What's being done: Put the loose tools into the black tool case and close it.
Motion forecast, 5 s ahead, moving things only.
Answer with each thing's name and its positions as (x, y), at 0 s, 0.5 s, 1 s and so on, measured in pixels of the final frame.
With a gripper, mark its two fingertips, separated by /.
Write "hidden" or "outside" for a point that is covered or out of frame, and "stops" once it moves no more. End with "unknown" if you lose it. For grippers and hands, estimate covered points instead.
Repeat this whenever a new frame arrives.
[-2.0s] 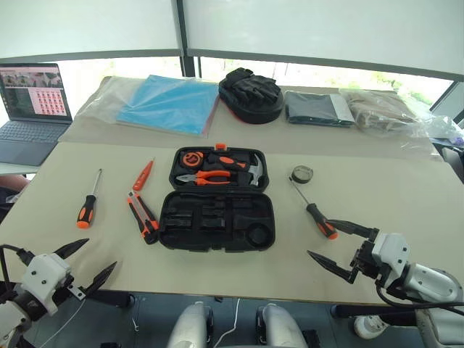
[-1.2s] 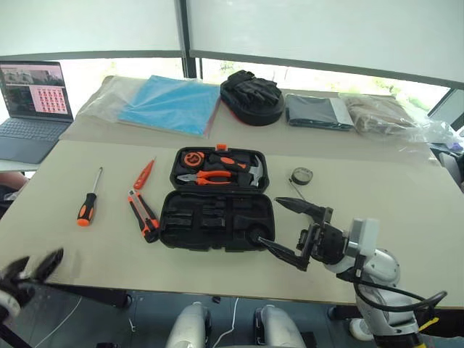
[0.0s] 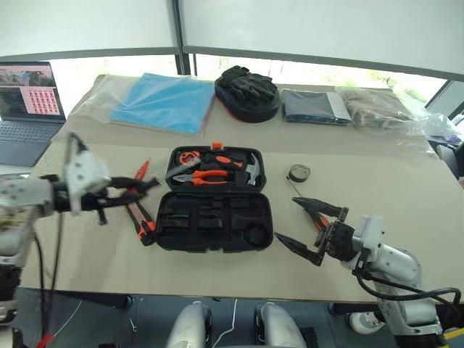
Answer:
black and orange screwdriver: (158, 181) (202, 198) (203, 199) (204, 198) (205, 198) (206, 198) (204, 199) (204, 200) (204, 201) (203, 201) (201, 201)
black and orange screwdriver: (312, 210) (310, 209) (312, 210) (313, 210) (313, 210) (313, 209) (312, 209) (312, 209) (312, 209) (315, 208) (243, 202)
left gripper: (155, 182)/(148, 194) (196, 195)/(194, 202) (197, 196)/(196, 202) (201, 195)/(200, 200) (205, 195)/(204, 199) (206, 195)/(206, 201) (200, 194)/(203, 211) (146, 217)/(153, 253) (157, 211)/(166, 248) (159, 214)/(170, 250) (145, 220)/(162, 251)
right gripper: (291, 199)/(274, 233) (293, 204)/(276, 237) (291, 203)/(274, 236) (288, 204)/(271, 237) (285, 205)/(268, 238) (290, 206)/(271, 238) (316, 207)/(294, 233) (362, 241)/(333, 258) (329, 208)/(308, 222) (314, 205)/(310, 213) (245, 199)/(247, 208)

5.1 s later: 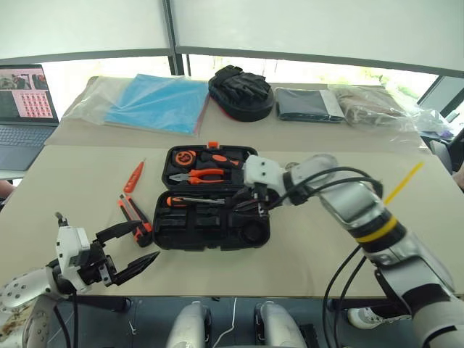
black and orange screwdriver: (226, 201) (225, 207) (222, 207) (220, 206) (221, 207) (222, 208) stops
orange voltage tester pen: (134, 177) (131, 178) (126, 180) (125, 180) (126, 180) (128, 179) (127, 180) (129, 179) (134, 177) (128, 180) (125, 168)
orange and black utility knife: (136, 220) (133, 221) (128, 224) (127, 224) (129, 223) (130, 223) (129, 224) (131, 223) (136, 220) (130, 225) (130, 224)
left gripper: (142, 222)/(160, 252) (143, 224)/(162, 254) (142, 226)/(162, 256) (142, 226)/(161, 255) (141, 225)/(160, 254) (140, 224)/(160, 253) (98, 238)/(126, 258) (61, 236)/(95, 245) (67, 196)/(100, 199) (133, 181)/(139, 183) (127, 169)/(130, 172)
right gripper: (229, 197)/(232, 207) (225, 203)/(229, 212) (221, 202)/(224, 211) (219, 200)/(221, 212) (215, 202)/(217, 210) (212, 203)/(213, 208) (227, 200)/(224, 214) (259, 187)/(248, 214) (292, 168)/(274, 200) (278, 151)/(259, 183) (274, 162)/(257, 197)

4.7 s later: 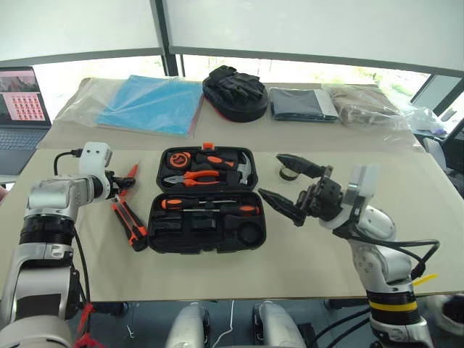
orange voltage tester pen: (129, 179) (123, 160) (186, 212) (187, 215) (186, 217) (184, 218) (185, 218) (188, 218) stops
left gripper: (133, 179)/(136, 182) (123, 162)/(127, 165) (178, 208)/(175, 219) (180, 211)/(178, 221) (181, 212)/(179, 225) (181, 212)/(179, 232) (186, 199)/(185, 210) (188, 203)/(186, 207) (169, 218)/(173, 221) (121, 232)/(139, 233) (74, 246)/(105, 245)
right gripper: (276, 156)/(257, 189) (272, 167)/(257, 202) (255, 212)/(252, 249) (258, 223)/(254, 259) (257, 225)/(253, 260) (254, 220)/(250, 255) (252, 219)/(247, 253) (251, 213)/(246, 246) (253, 205)/(246, 239) (257, 198)/(249, 234) (261, 190)/(252, 229)

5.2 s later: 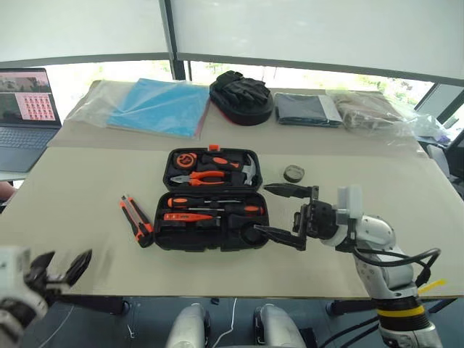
black tool case: (212, 200) (212, 201) (211, 201) (206, 202) (212, 200) (211, 200) (214, 202) (216, 203) (217, 204) stops
orange voltage tester pen: (190, 217) (189, 217) (189, 218) (184, 219) (189, 217) (189, 218) (192, 221) (194, 223) (196, 223) stops
orange and black utility knife: (137, 221) (137, 221) (134, 222) (131, 224) (191, 227) (197, 236) (201, 239) (205, 242) (206, 243) stops
left gripper: (55, 252)/(91, 249) (100, 227)/(129, 226) (126, 213)/(148, 214) (125, 218)/(140, 223) (194, 218)/(194, 237) (196, 225)/(195, 241) (204, 215)/(204, 235) (213, 204)/(214, 230) (205, 226)/(204, 234) (205, 233)/(204, 237) (213, 238)/(212, 241)
right gripper: (263, 187)/(253, 227) (260, 182)/(249, 222) (257, 178)/(247, 219) (259, 180)/(249, 221) (270, 200)/(263, 239) (277, 215)/(269, 253) (275, 214)/(267, 252) (272, 212)/(264, 250) (272, 213)/(263, 249) stops

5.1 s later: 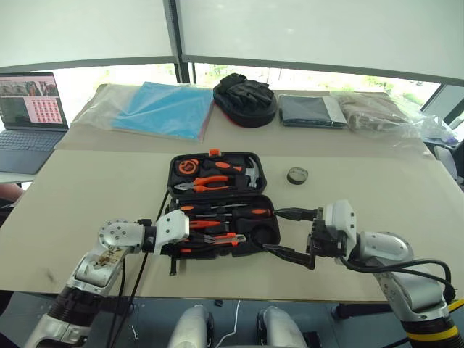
black tool case: (220, 205) (217, 206) (214, 206) (215, 207) (213, 207) (211, 206) (213, 205) (214, 205) (213, 206) (213, 207) (213, 211)
black and orange screwdriver: (208, 207) (205, 208) (202, 209) (202, 209) (200, 210) (199, 210) (201, 208) (202, 208) (201, 209) (200, 210) (201, 214)
black and orange screwdriver: (237, 213) (234, 213) (232, 214) (232, 214) (230, 214) (229, 213) (231, 212) (232, 213) (231, 213) (230, 215) (231, 221)
orange voltage tester pen: (199, 225) (195, 225) (193, 226) (192, 226) (190, 227) (189, 227) (192, 225) (193, 226) (191, 226) (190, 228) (190, 231)
orange and black utility knife: (209, 243) (206, 244) (204, 245) (204, 244) (202, 245) (201, 245) (203, 244) (204, 244) (203, 245) (201, 247) (200, 250)
black tape roll: (297, 175) (294, 175) (291, 174) (291, 173) (288, 171) (279, 181) (257, 229) (259, 232) (258, 234) (257, 237) (257, 245)
left gripper: (215, 239)/(214, 242) (195, 222)/(199, 232) (171, 200)/(181, 219) (160, 180)/(175, 206) (172, 194)/(183, 225) (178, 211)/(184, 247) (166, 232)/(168, 272) (166, 227)/(168, 263) (157, 212)/(159, 227) (160, 202)/(161, 205) (161, 197)/(162, 201)
right gripper: (272, 212)/(262, 246) (283, 191)/(270, 222) (296, 166)/(279, 192) (300, 152)/(284, 173) (290, 161)/(281, 175) (277, 181)/(273, 189) (256, 231)/(252, 241) (259, 227)/(257, 237) (262, 203)/(261, 209) (262, 189)/(261, 193) (261, 189)/(260, 193)

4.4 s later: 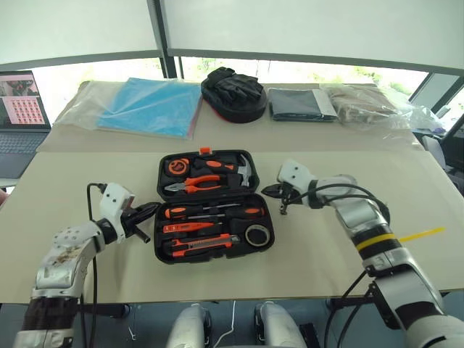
black tool case: (212, 207) (213, 211) (214, 214) (215, 217) (215, 215) (215, 210) (218, 212) (222, 232) (223, 231) (217, 221) (211, 212)
black and orange screwdriver: (230, 214) (231, 219) (231, 225) (233, 229) (233, 227) (233, 222) (235, 215) hidden hidden hidden hidden
orange and black utility knife: (202, 246) (200, 250) (199, 254) (199, 256) (199, 254) (201, 250) (207, 245) hidden hidden hidden hidden
black tape roll: (257, 236) (257, 243) (257, 251) (258, 256) (257, 253) (258, 247) (264, 237) hidden hidden hidden hidden
left gripper: (160, 203)/(161, 206) (161, 198)/(162, 201) (162, 192)/(163, 197) (172, 189)/(172, 194) (174, 189)/(174, 194) (167, 185)/(167, 190) (156, 195)/(159, 202) (150, 210)/(159, 225) (173, 194)/(174, 198) (169, 207)/(169, 211) (177, 206)/(178, 209)
right gripper: (262, 189)/(261, 193) (261, 189)/(260, 193) (260, 189)/(260, 193) (258, 188)/(258, 192) (259, 189)/(259, 193) (264, 183)/(264, 188) (278, 185)/(275, 193) (293, 216)/(288, 231) (273, 260)/(273, 263) (254, 234)/(253, 237) (252, 220)/(252, 223)

